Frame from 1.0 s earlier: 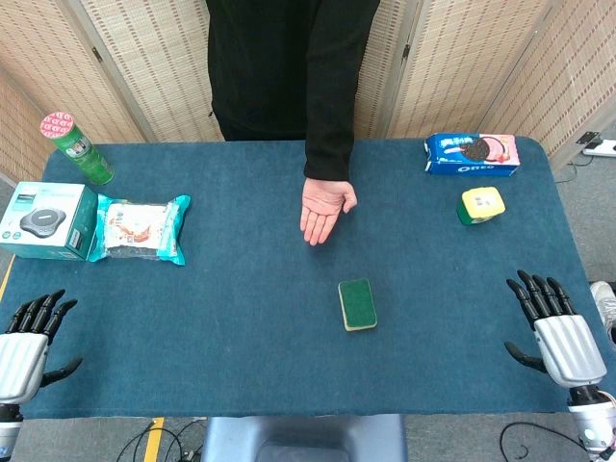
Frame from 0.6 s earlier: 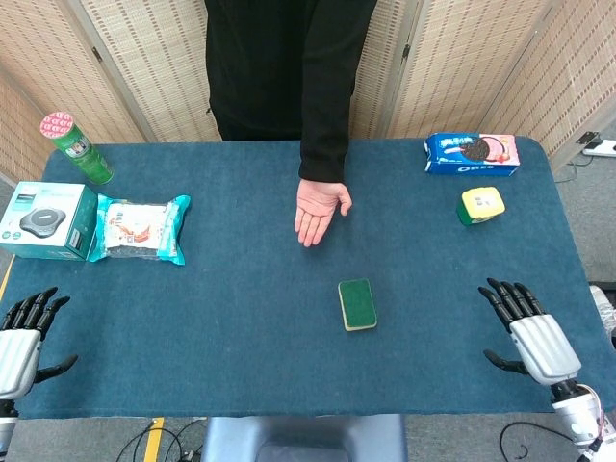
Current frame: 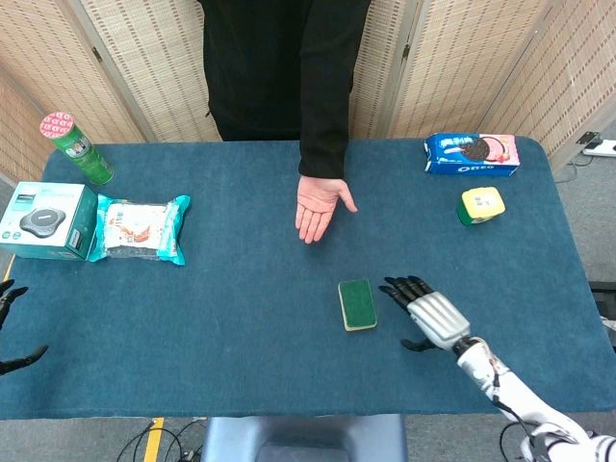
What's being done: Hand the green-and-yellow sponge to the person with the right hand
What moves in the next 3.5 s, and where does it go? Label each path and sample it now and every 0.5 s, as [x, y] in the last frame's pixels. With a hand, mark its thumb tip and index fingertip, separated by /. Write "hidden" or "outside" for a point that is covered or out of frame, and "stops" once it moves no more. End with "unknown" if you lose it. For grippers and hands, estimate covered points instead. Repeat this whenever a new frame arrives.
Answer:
green-and-yellow sponge: [357, 304] [357, 304] [357, 302] [360, 273] [336, 218] [326, 216] stops
left robot hand: [47, 346]/[27, 288] [39, 346]/[17, 288] [32, 347]/[9, 290] [37, 347]/[15, 289] [40, 346]/[18, 288] [37, 346]/[15, 288] [50, 351]/[33, 292] [69, 358]/[60, 299]
right robot hand: [401, 342]/[379, 288] [357, 332]/[330, 285] [352, 324]/[338, 295] [356, 297]/[342, 266] [331, 244]/[318, 206] [340, 255]/[314, 194] [413, 298]/[393, 238] [487, 330]/[480, 273]

